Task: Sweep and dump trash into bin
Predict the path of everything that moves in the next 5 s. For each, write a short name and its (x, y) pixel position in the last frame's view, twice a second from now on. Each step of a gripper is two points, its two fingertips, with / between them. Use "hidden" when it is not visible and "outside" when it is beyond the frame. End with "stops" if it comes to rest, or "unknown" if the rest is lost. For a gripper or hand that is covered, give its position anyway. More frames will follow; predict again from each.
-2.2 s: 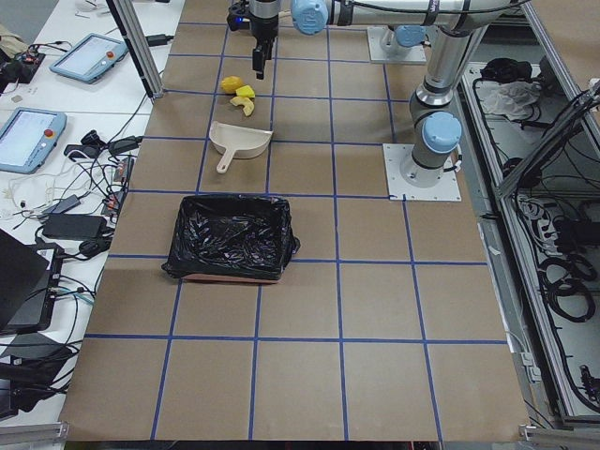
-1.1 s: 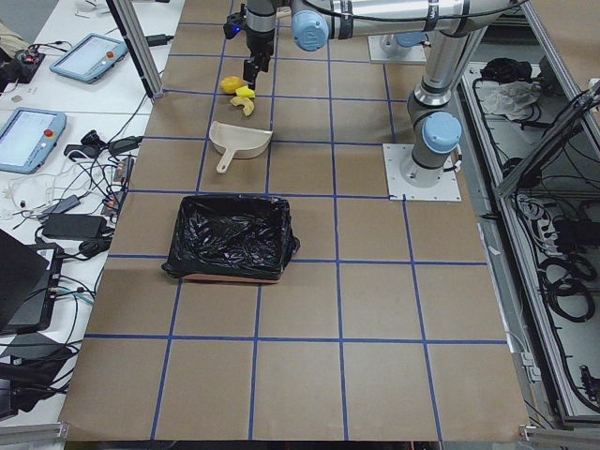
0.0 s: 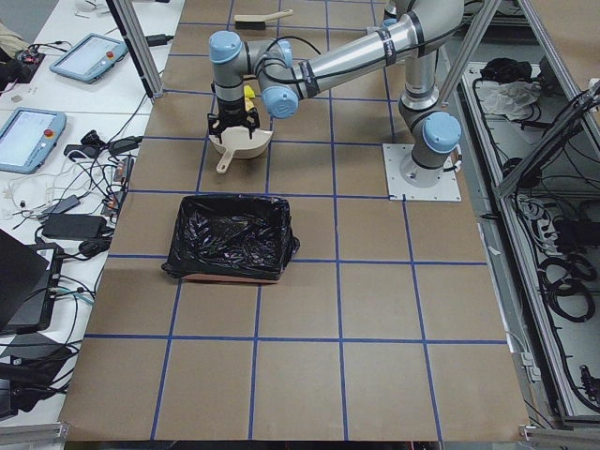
hand brush with black bristles: (257, 21) (257, 21) (257, 21) (257, 21) (256, 20) (254, 20) (252, 19) (248, 26) (242, 39) (238, 51) (240, 61)
robot's left gripper: (222, 143)/(249, 139) (213, 149)/(240, 148) (206, 153)/(232, 154) (205, 156)/(230, 158) (207, 159)/(232, 161) (210, 159)/(234, 160) (214, 159)/(238, 160) (216, 161)/(240, 162) (220, 163)/(238, 164) (224, 162)/(234, 163) (224, 162)/(233, 162)
robot's right gripper: outside (285, 8)/outside (284, 18)/(283, 8) (283, 21)/(282, 11) (283, 21)/(283, 14) (283, 20)/(283, 16) (282, 18)/(282, 15) (274, 22)/(274, 19) (270, 38)/(270, 35) (266, 54)/(267, 51) (270, 66)/(271, 62)

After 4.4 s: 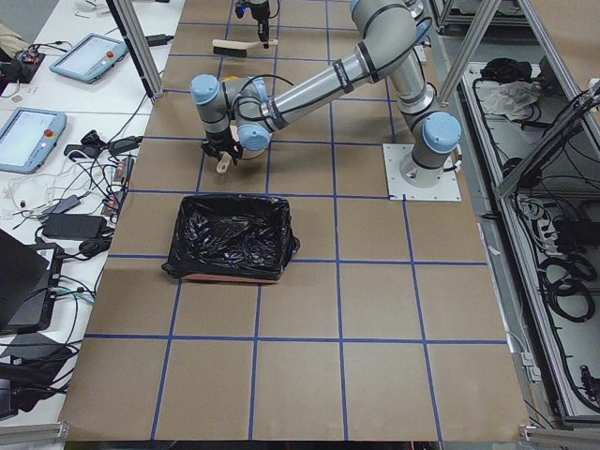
hand brush with black bristles: (237, 48) (240, 58) (242, 68) (244, 79) (246, 87) hidden hidden hidden (259, 121) (260, 117) (261, 115)
robot's right gripper: (267, 50)/(267, 47) (268, 63)/(270, 59) (272, 72)/(273, 68) (274, 83)/(275, 80) (274, 95)/(276, 91) (276, 103)/(278, 99) (278, 114)/(279, 110) (280, 122)/(281, 117) (286, 132)/(288, 128) (290, 132)/(292, 128) (285, 116)/(286, 113)

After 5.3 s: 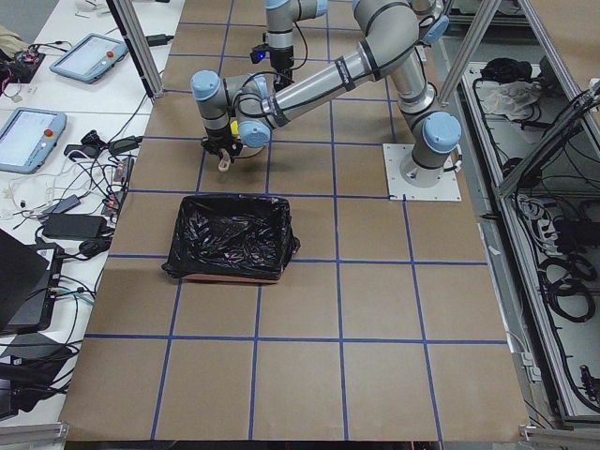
beige dustpan: (234, 138) (233, 136) (232, 135) (232, 136) (234, 148) (239, 163) (255, 190) (268, 213) (273, 223) (277, 233) (278, 240)
hand brush with black bristles: hidden hidden hidden (233, 6) (238, 3) (243, 2) (247, 7) (251, 11) (252, 14) (253, 17) (254, 19)
yellow sponge piece: (235, 128) (235, 127) (234, 125) (233, 124) hidden hidden hidden (268, 199) (269, 208) (271, 216) (270, 222)
pale curved bread piece: hidden hidden hidden (243, 136) (251, 148) (260, 163) (275, 190) (285, 211) (281, 220) (277, 229) (274, 234)
robot's left gripper: (224, 161)/(233, 161) (222, 159)/(231, 160) (221, 159)/(230, 159) (226, 159)/(236, 159) (231, 173)/(241, 172) (237, 196)/(248, 194) (247, 224)/(259, 222) (262, 248)/(274, 247) (264, 262)/(277, 261) (255, 261)/(267, 260) (245, 263)/(257, 264)
robot's right gripper: (285, 108)/(287, 105) (279, 77)/(280, 73) (266, 37)/(267, 33) (265, 3)/outside outside outside (278, 2)/outside (279, 8)/(279, 5) (279, 13)/(279, 10) stops

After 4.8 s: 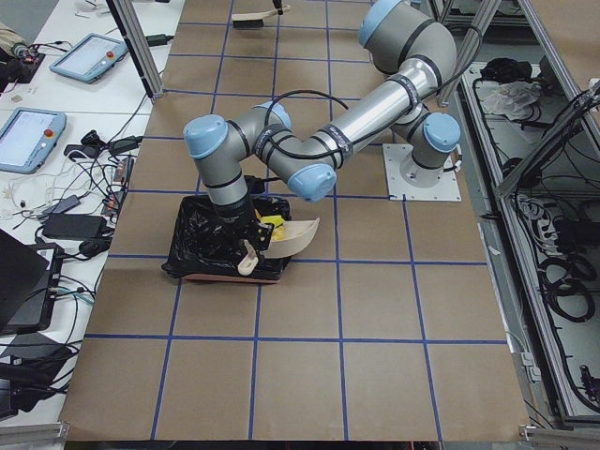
beige dustpan: (279, 238) (276, 243) (272, 248) (268, 248) (264, 244) (260, 240) (248, 212) (236, 177) (225, 146) (225, 136) (232, 139)
yellow sponge piece: (272, 221) (268, 222) (264, 223) (262, 223) hidden hidden (264, 240) stops
pale curved bread piece: (275, 233) (274, 235) (272, 236) (271, 240) (270, 246) (269, 251) stops
robot's left gripper: (249, 261)/(262, 261) (241, 262)/(253, 263) (236, 264)/(247, 265) (226, 262)/(238, 263) (222, 256)/(233, 257) (219, 252)/(230, 254) (210, 226)/(222, 229) (208, 197)/(220, 200) (201, 171)/(212, 173) (207, 161)/(216, 162) (215, 160)/(224, 160)
robot's right gripper: (281, 16)/(281, 13) (280, 16)/(281, 13) (281, 18)/(281, 15) (281, 18)/(281, 14) (281, 18)/(281, 13) (279, 17)/(280, 7) (277, 4)/outside outside outside outside outside

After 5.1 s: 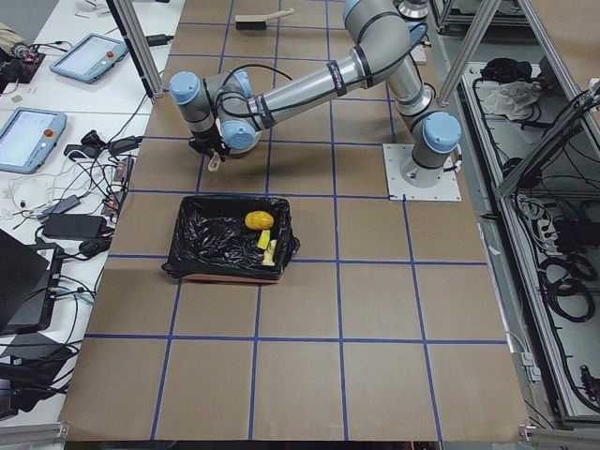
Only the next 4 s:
robot's left gripper: (215, 160)/(224, 160) (219, 161)/(228, 161) (220, 161)/(230, 161) (209, 146)/(233, 146) (215, 115)/(240, 110) (233, 89)/(251, 75) (253, 81)/(259, 62) (259, 83)/(259, 63) (261, 78)/(261, 57)

